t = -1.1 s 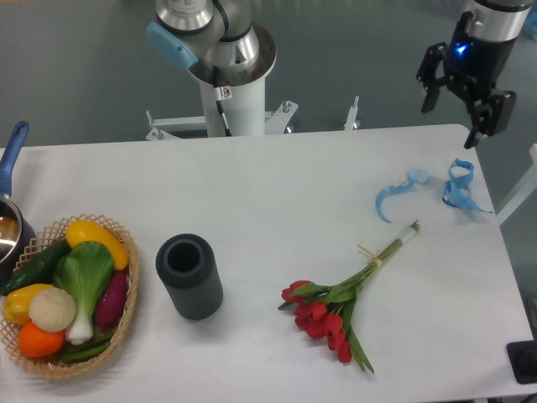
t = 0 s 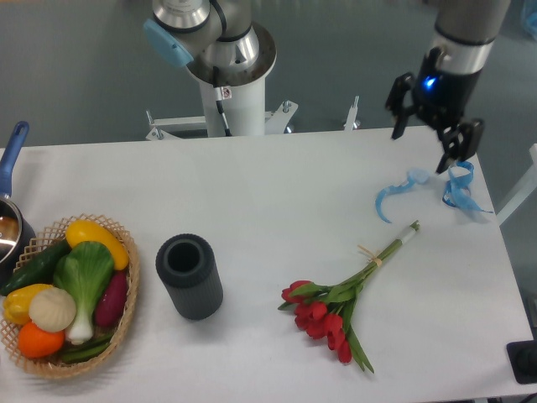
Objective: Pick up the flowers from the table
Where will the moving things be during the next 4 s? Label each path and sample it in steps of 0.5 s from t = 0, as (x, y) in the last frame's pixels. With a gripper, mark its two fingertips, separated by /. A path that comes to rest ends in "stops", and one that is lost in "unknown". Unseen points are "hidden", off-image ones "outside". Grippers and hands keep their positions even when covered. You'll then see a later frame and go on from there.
bouquet of red tulips: (343, 297) (343, 297) (343, 297) (343, 297) (343, 297) (343, 297) (350, 297) (357, 296) (361, 296)
gripper: (443, 165)/(400, 135) (396, 233)/(354, 202) (383, 272)/(344, 241) (373, 292)/(336, 262) (373, 300)/(337, 270) (361, 306)/(326, 277) (353, 303)/(336, 289) (368, 301)/(360, 296) (363, 291)/(352, 286)

